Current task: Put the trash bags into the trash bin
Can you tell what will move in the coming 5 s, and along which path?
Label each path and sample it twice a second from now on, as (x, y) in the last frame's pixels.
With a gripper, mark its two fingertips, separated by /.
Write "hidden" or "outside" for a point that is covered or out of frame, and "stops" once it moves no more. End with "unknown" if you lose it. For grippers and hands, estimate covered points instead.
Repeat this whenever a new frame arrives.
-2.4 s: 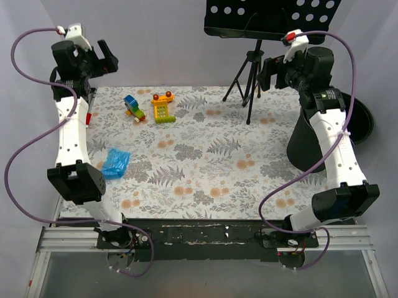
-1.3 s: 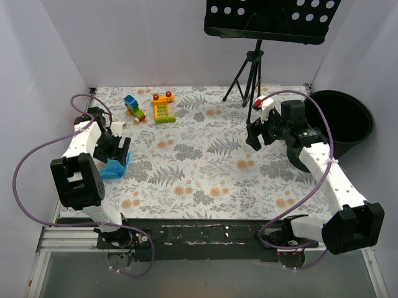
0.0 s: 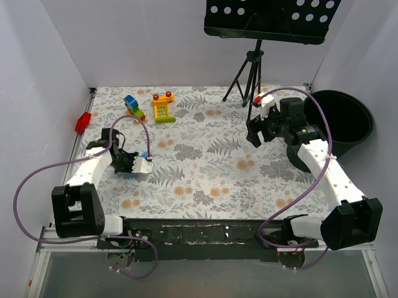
blue trash bag roll: (132, 164) (180, 176) (203, 186) (203, 186) (202, 183) (204, 171) (215, 162) (213, 156) (222, 151) (233, 166) (233, 165)
robot's left gripper: (133, 167)/(133, 169) (195, 181)/(193, 183) (184, 155)/(178, 177) (154, 153)/(171, 151) (159, 165)/(174, 158) (163, 166)/(177, 159) (167, 171)/(181, 163) (172, 169)/(185, 161) (177, 143)/(190, 141) (191, 153)/(205, 158) (191, 154)/(202, 161)
robot's right gripper: (247, 137)/(262, 126) (248, 139)/(264, 129) (236, 159)/(248, 149) (220, 187)/(228, 178) (217, 188)/(217, 188) (213, 157)/(213, 157) (227, 142)/(227, 142) (224, 128)/(224, 128) (249, 134)/(249, 134) (268, 152)/(268, 152) (272, 154)/(272, 154)

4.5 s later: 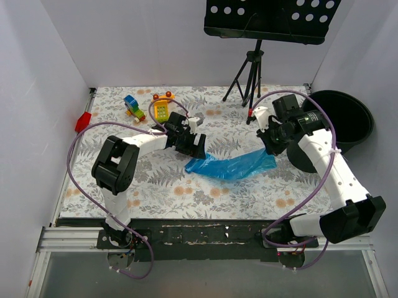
blue trash bag roll: (233, 166) (233, 165) (229, 167) (225, 163) (227, 146) (230, 150) (233, 153) (238, 148) (241, 143) (244, 141) (247, 145)
robot's left gripper: (191, 153)/(205, 158) (191, 154)/(202, 161) (191, 156)/(194, 158) (178, 162)/(187, 161) (179, 162)/(189, 161) (181, 161)/(191, 160) (181, 161)/(190, 160) (181, 161)/(190, 160) (182, 161)/(191, 159) (188, 159)/(197, 157) (192, 158)/(201, 156)
robot's right gripper: (268, 152)/(268, 152) (272, 154)/(272, 154) (272, 162)/(272, 162) (267, 150)/(267, 150) (262, 123)/(262, 123) (268, 119)/(268, 119) (279, 133)/(279, 133) (288, 132)/(288, 132) (288, 117)/(288, 117) (292, 104)/(292, 104) (298, 98)/(298, 98)

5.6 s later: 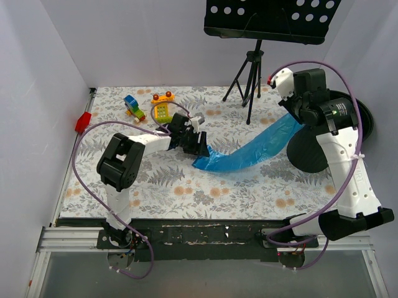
blue trash bag roll: (250, 150) (248, 161) (254, 174) (234, 157) (213, 137) (198, 123) (190, 119) (187, 115) (193, 116) (200, 112) (191, 104)
robot's left gripper: (199, 156)/(208, 157) (199, 152)/(204, 156) (199, 151)/(202, 153) (188, 134)/(190, 135) (180, 85)/(184, 87) (178, 81)/(182, 84) (170, 73)/(174, 77) (169, 68)/(174, 72) (172, 69)/(177, 73) (172, 69)/(176, 73) (163, 57)/(168, 60)
robot's right gripper: (303, 109)/(303, 109) (298, 115)/(310, 106) (277, 122)/(288, 113) (241, 131)/(249, 119) (214, 123)/(221, 110) (194, 108)/(203, 91) (181, 98)/(190, 81) (172, 86)/(172, 84) (179, 92)/(179, 92) (190, 85)/(190, 85) (192, 82)/(199, 71)

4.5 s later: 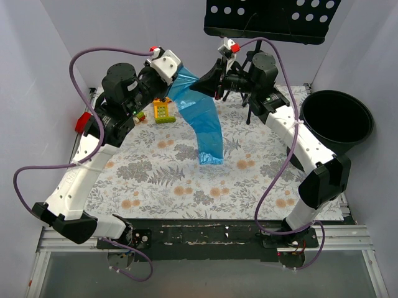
blue trash bag roll: (200, 112) (191, 104) (169, 92) (173, 94) (174, 100) (185, 116) (182, 117) (177, 119) (175, 110) (176, 112) (180, 110)
robot's left gripper: (172, 69)/(176, 73) (163, 57)/(168, 60) (158, 49)/(164, 52) (159, 56)/(164, 60) (155, 59)/(160, 62) (160, 61)/(165, 63) (154, 61)/(159, 63) (148, 64)/(153, 65) (150, 63)/(154, 65) (151, 62)/(155, 65) (154, 58)/(159, 60)
robot's right gripper: (190, 85)/(190, 85) (192, 82)/(199, 70) (173, 85)/(184, 65) (164, 69)/(174, 53) (166, 72)/(166, 72) (162, 93)/(162, 93) (171, 96)/(171, 96) (171, 89)/(179, 73) (157, 89)/(164, 76) (156, 79)/(156, 79) (157, 78)/(157, 78)

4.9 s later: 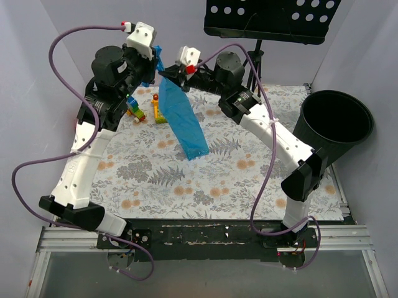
blue trash bag roll: (179, 109) (183, 115) (180, 113) (182, 117) (187, 138) (185, 160) (181, 166) stops
robot's left gripper: (151, 55)/(156, 57) (155, 69)/(159, 71) (157, 68)/(161, 70) (146, 77)/(151, 79) (166, 125)/(170, 125) (161, 158)/(164, 157) (153, 169)/(157, 168) stops
robot's right gripper: (157, 73)/(157, 73) (163, 91)/(163, 91) (169, 95)/(169, 95) (177, 83)/(177, 83) (197, 119)/(198, 115) (188, 170)/(183, 155) (183, 181)/(175, 169) (174, 185)/(165, 175) (174, 184)/(168, 177) (174, 185)/(168, 177) (174, 185)/(173, 184)

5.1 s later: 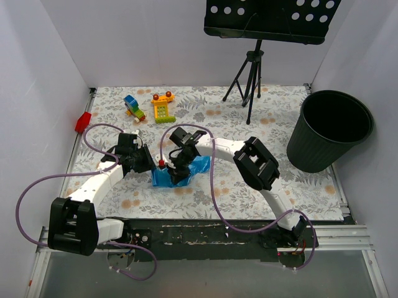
robot's right gripper: (174, 185)/(173, 183) (174, 185)/(173, 182) (174, 182)/(174, 182) (184, 185)/(184, 185) (186, 175)/(184, 169) (177, 177)/(176, 168) (172, 182)/(170, 170) (166, 183)/(165, 174) (174, 178)/(174, 178) (190, 153)/(191, 149) (169, 181)/(168, 171)

